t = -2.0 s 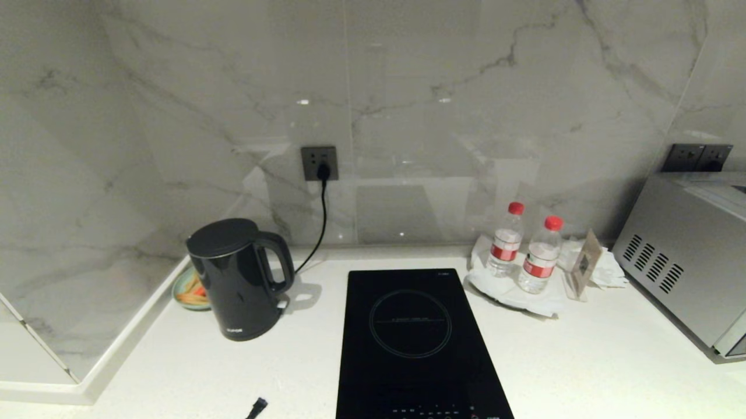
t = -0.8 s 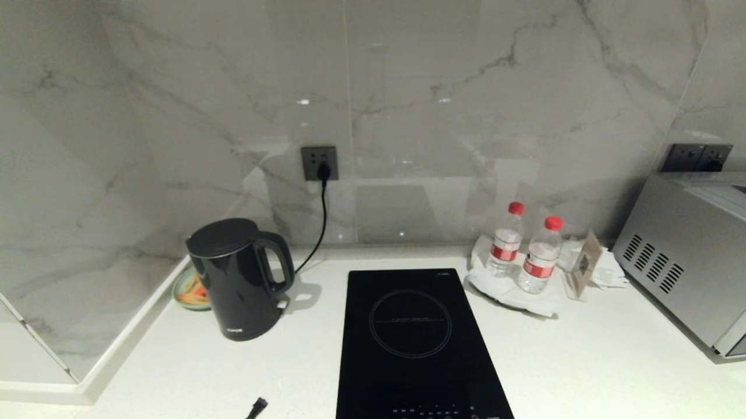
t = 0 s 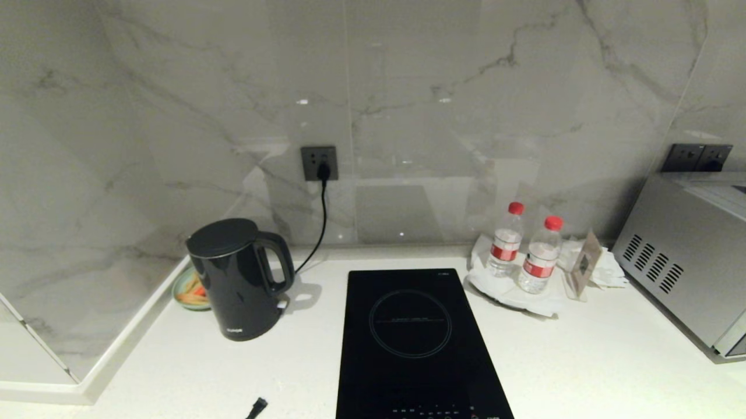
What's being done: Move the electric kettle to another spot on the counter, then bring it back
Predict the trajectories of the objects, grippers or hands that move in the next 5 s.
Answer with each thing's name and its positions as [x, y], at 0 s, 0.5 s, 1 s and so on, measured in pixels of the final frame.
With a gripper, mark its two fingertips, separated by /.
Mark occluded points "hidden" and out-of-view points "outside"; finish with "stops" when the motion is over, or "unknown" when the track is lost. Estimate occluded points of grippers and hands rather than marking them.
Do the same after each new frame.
black electric kettle: [238, 279] [228, 271] [216, 261] [197, 250] [190, 247] stops
robot's left gripper: outside outside outside outside outside outside outside [84, 317]/[87, 318] [198, 302]/[200, 302] [272, 317]/[275, 317] [307, 314]/[309, 314]

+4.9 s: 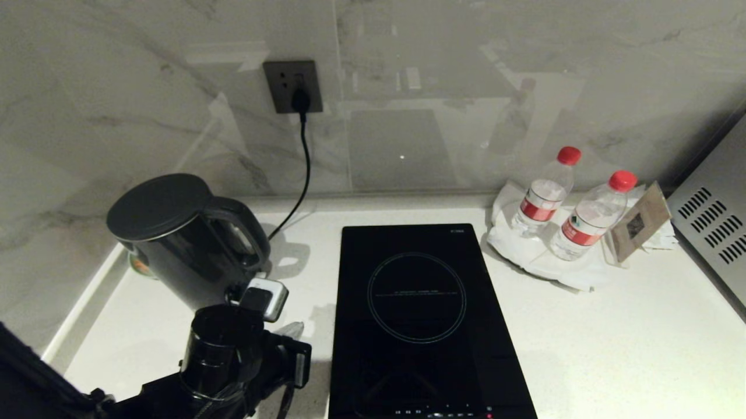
robot's left gripper: [302, 318]/[303, 318] [310, 289]/[335, 293] [293, 270]/[336, 276] [270, 267]/[320, 271] [264, 264]/[316, 267] [263, 270]/[316, 273] [265, 269]/[318, 272] [265, 273]/[318, 277] [263, 268]/[317, 270] [262, 277]/[317, 282] [263, 298]/[318, 305]

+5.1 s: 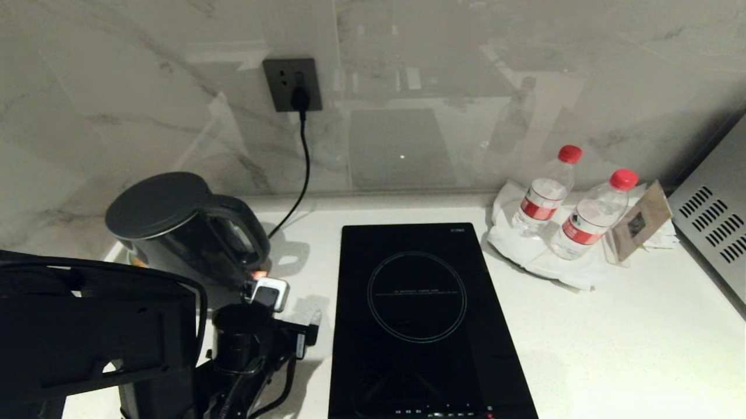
robot's left gripper: [266, 299]/[321, 306] [274, 294]/[327, 300] [258, 283]/[310, 284] [258, 283]/[310, 284] [263, 286]/[316, 289] [266, 283]/[319, 286] [267, 280]/[319, 282] stops

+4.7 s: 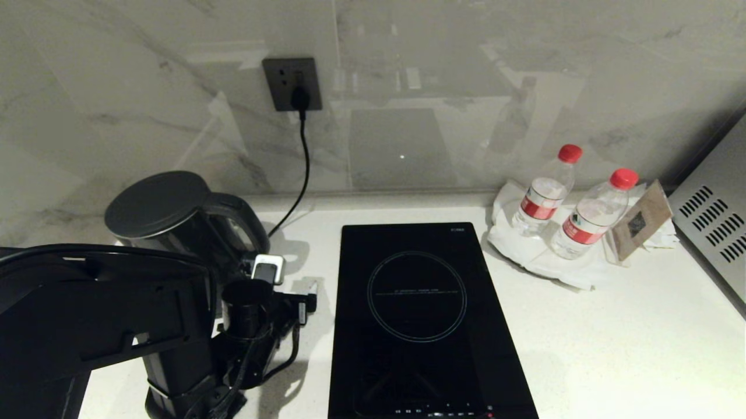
robot's left gripper: [265, 276]/[318, 278] [264, 284]/[317, 286] [250, 292]/[307, 293] [244, 287]/[306, 289] [247, 267]/[308, 267] [236, 249]/[298, 246] [227, 229]/[289, 224] [222, 233]/[286, 228] [244, 243]/[308, 242] [251, 238]/[314, 238] [241, 234]/[304, 231]

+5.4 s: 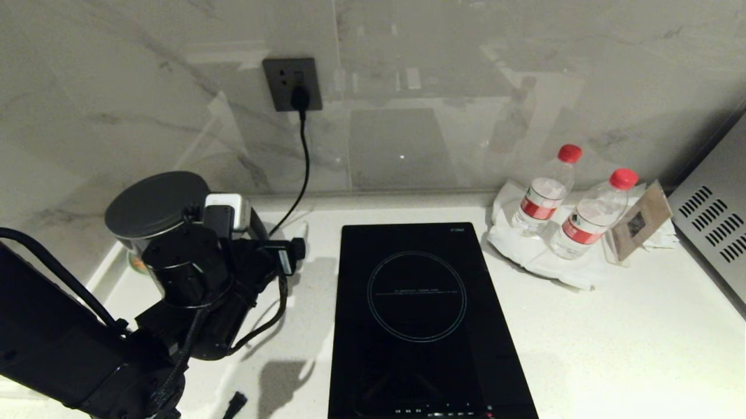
black electric kettle: [188, 246] [188, 246] [184, 244] [185, 244] [186, 243] [186, 239] [176, 229] [164, 231] [145, 237] [139, 251] [138, 268]
robot's left gripper: [243, 222]/[306, 219] [239, 210]/[302, 205] [226, 205]/[290, 199] [231, 203]/[281, 198] [251, 203]/[265, 202] [248, 193]/[262, 192] [234, 172]/[249, 170] [222, 178]/[237, 177] [202, 179]/[219, 178] [189, 189]/[206, 188] [189, 206]/[206, 205]

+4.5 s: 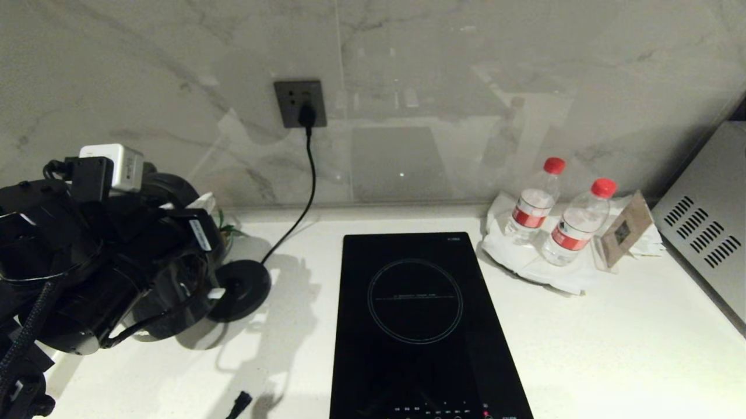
black electric kettle: [139, 251] [138, 269] [138, 287] [129, 317] [121, 341] [116, 349] [112, 357] [98, 372] [91, 378] stops
robot's left gripper: [188, 190]/[205, 188] [189, 207]/[206, 206] [187, 220]/[204, 218] [182, 247]/[199, 246] [171, 272]/[188, 269] [165, 275]/[183, 272] [161, 286]/[178, 283] [143, 304]/[161, 300] [130, 306]/[148, 301] stops

